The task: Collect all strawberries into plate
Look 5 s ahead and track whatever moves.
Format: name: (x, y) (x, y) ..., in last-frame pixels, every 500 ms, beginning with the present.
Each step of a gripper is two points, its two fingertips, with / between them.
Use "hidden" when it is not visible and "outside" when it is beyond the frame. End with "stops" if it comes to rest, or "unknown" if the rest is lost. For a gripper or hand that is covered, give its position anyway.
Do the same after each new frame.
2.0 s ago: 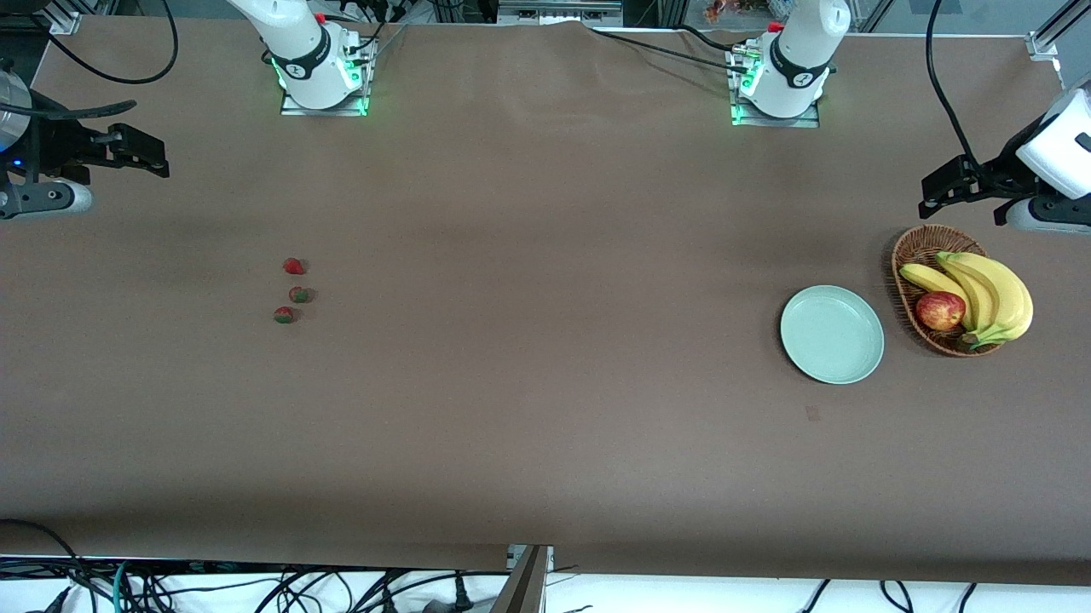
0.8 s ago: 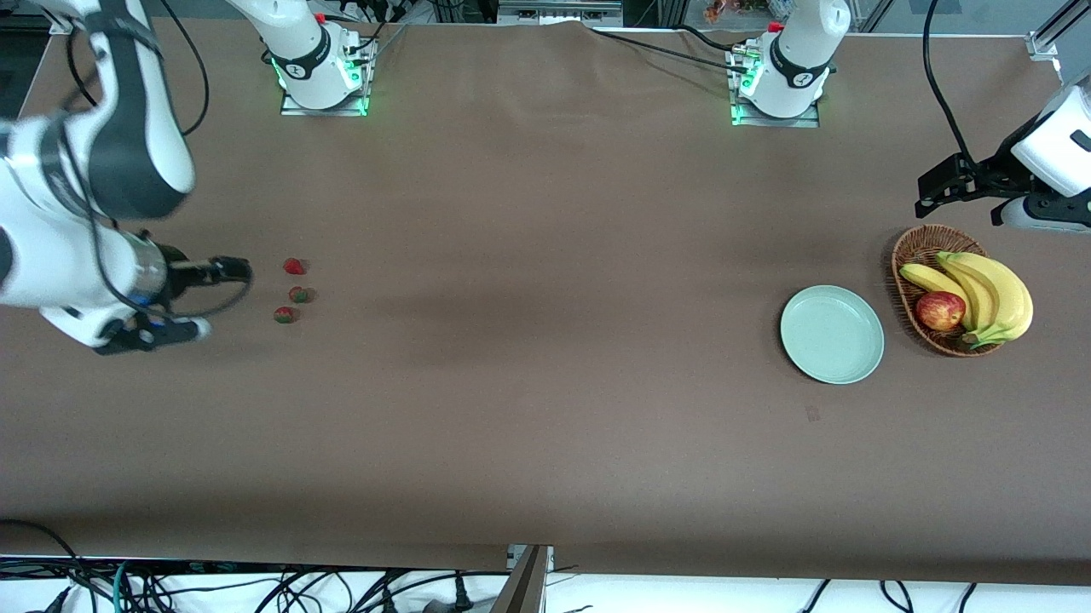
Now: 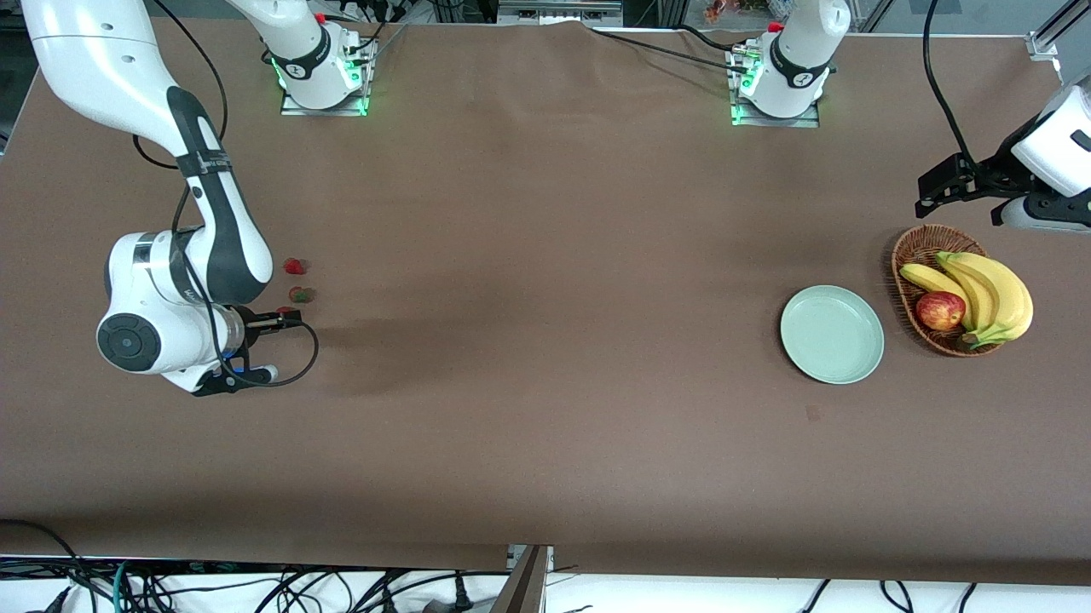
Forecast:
red strawberry: (285, 315) hidden hidden hidden hidden hidden hidden (643, 312) (643, 312) (643, 312) hidden
robot's left gripper: (918, 212)/(988, 218) (918, 212)/(988, 218) (918, 212)/(988, 218) (918, 212)/(988, 218) (918, 212)/(988, 218) (918, 212)/(988, 218) (917, 212)/(987, 218) (893, 202)/(958, 209) (773, 276)/(827, 282) (658, 315)/(706, 314) (631, 315)/(673, 315)
robot's right gripper: (244, 329)/(292, 321) (249, 321)/(293, 315) (260, 317)/(292, 312) (271, 319)/(285, 317) (359, 329)/(374, 328) (513, 297)/(527, 300) (597, 291)/(610, 294) (599, 294)/(633, 303) (476, 327)/(522, 333) (331, 341)/(379, 338) (277, 338)/(324, 327)

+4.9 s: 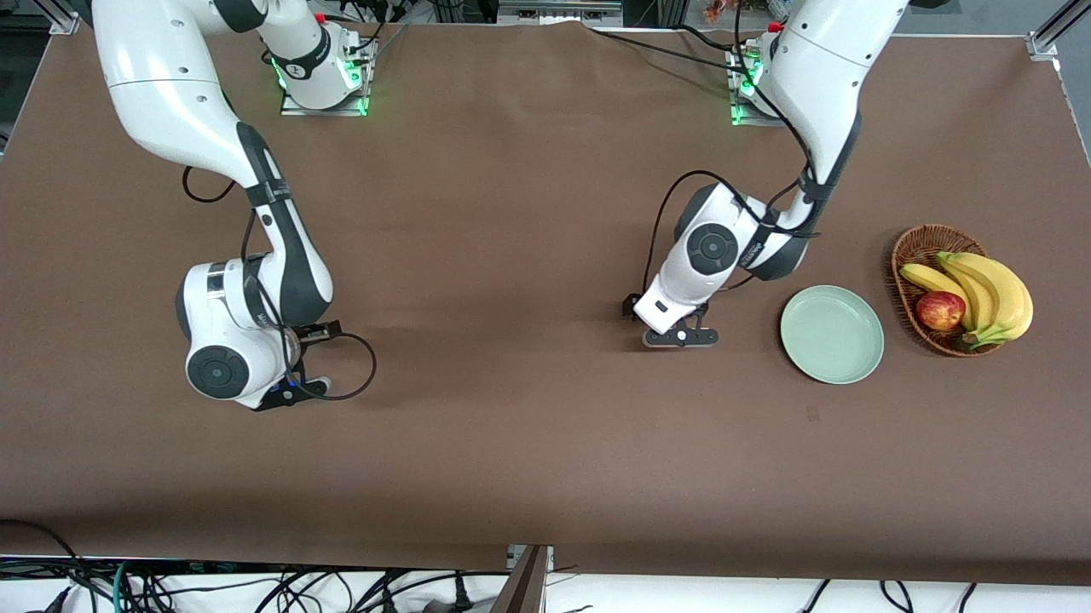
robot's left gripper: (635, 316)/(679, 316) (627, 317)/(661, 317) (636, 310)/(652, 310) (755, 322)/(771, 327) (825, 324)/(839, 332) (825, 319)/(853, 334) (826, 319)/(867, 341) (843, 320)/(888, 343) (796, 321)/(844, 339) (773, 320)/(819, 335) (750, 320)/(796, 326)
robot's right gripper: (281, 339)/(328, 329) (271, 327)/(315, 316) (274, 308)/(316, 297) (278, 303)/(308, 295) (286, 304)/(303, 299) (297, 311)/(312, 307) (372, 313)/(386, 311) (484, 300)/(497, 302) (591, 296)/(602, 302) (635, 281)/(651, 287) (572, 313)/(613, 324)

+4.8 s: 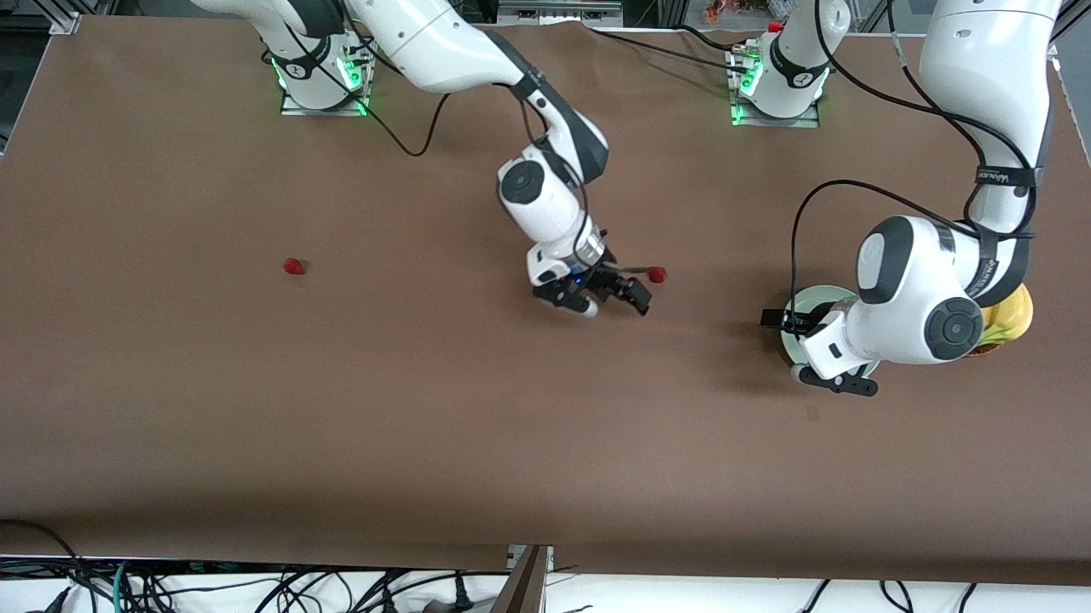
robot's left gripper: (765, 321)/(810, 331) (699, 318)/(743, 312) (639, 274)/(678, 257) (636, 264)/(673, 248) (643, 262)/(664, 253) (646, 262)/(660, 255) (710, 272)/(728, 266) (805, 294)/(825, 294) (812, 303)/(830, 307) (800, 301)/(843, 309) (802, 303)/(849, 312)
robot's right gripper: (608, 300)/(643, 312) (475, 326)/(522, 328) (337, 331)/(383, 321) (265, 331)/(307, 315) (260, 309)/(299, 295) (264, 286)/(304, 280) (267, 267)/(308, 265) (276, 264)/(299, 263) (275, 267)/(298, 266) (281, 267)/(295, 266) (292, 284)/(306, 282)

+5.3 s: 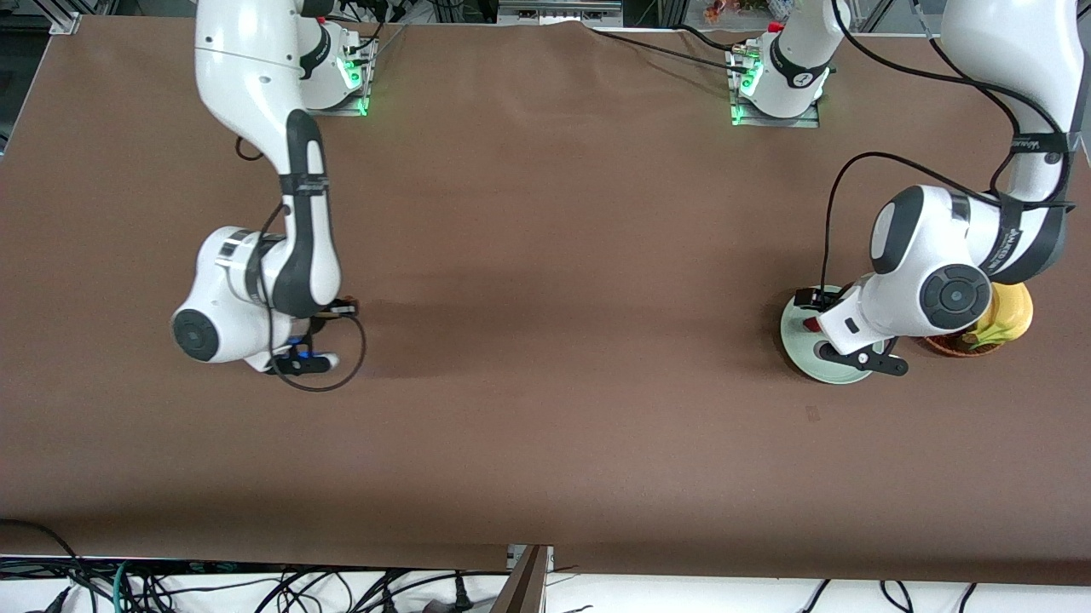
red strawberry: hidden hidden (570, 316) (630, 302) (656, 298) (656, 298) (656, 298) hidden hidden hidden hidden
robot's left gripper: (805, 303)/(856, 314) (807, 304)/(860, 315) (802, 305)/(854, 316) (798, 304)/(850, 315) (794, 304)/(845, 315) (757, 309)/(806, 315) (678, 312)/(723, 309) (641, 304)/(682, 297) (639, 300)/(671, 294) (654, 297)/(669, 294) (759, 310)/(775, 311)
robot's right gripper: (341, 305)/(356, 304) (460, 312)/(474, 315) (562, 318)/(576, 319) (633, 291)/(648, 291) (633, 291)/(662, 290) (579, 322)/(622, 326) (489, 334)/(536, 339) (362, 332)/(413, 336) (233, 295)/(292, 292) (158, 208)/(225, 203) (93, 173)/(165, 174)

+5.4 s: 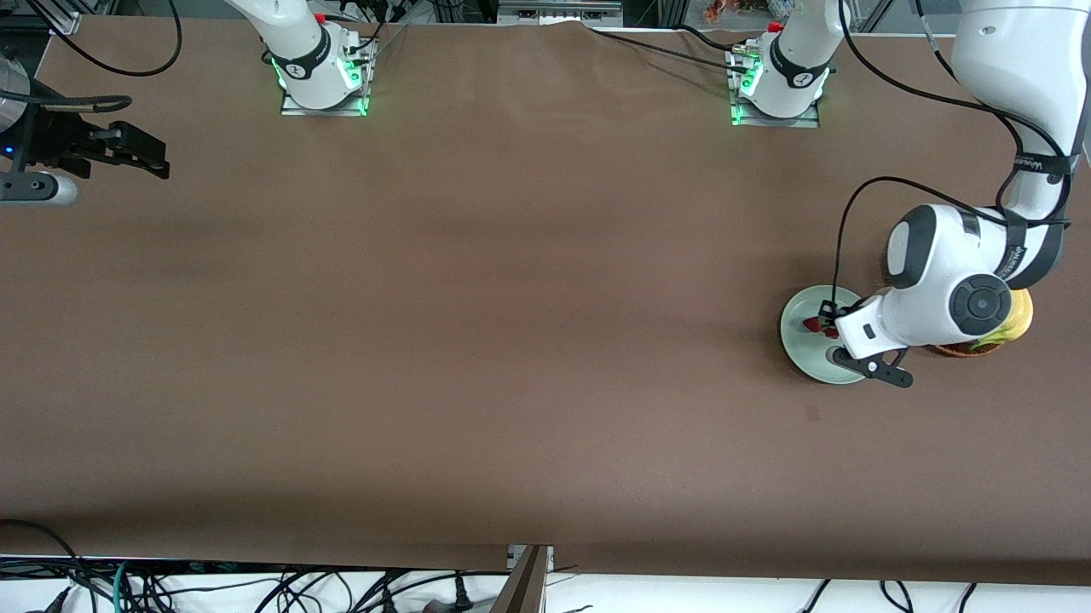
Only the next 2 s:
red strawberry: (829, 329) (813, 338) (794, 339) stops
robot's left gripper: (826, 323)/(841, 329) (822, 328)/(858, 344) (865, 304)/(922, 326) (929, 245)/(1001, 263) (907, 223)/(980, 231)

